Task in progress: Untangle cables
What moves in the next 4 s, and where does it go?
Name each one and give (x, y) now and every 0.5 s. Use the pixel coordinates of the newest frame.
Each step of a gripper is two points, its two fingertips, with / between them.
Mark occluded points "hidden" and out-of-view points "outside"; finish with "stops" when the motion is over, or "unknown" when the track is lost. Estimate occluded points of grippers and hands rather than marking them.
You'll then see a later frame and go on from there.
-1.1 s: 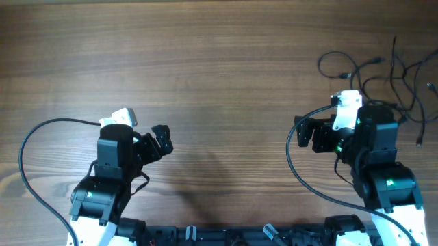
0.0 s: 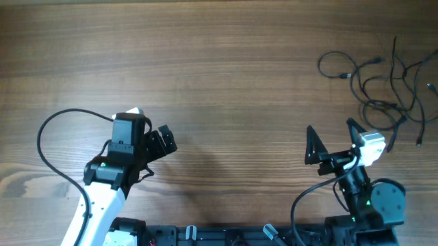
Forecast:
robot's left gripper: (141, 147)/(171, 135) (142, 150)/(172, 138) (142, 150)/(172, 138) (142, 150)/(172, 138) (138, 137)/(167, 128) (116, 126)/(149, 123) (118, 122)/(156, 126) (127, 130)/(161, 133) (127, 130)/(161, 133)

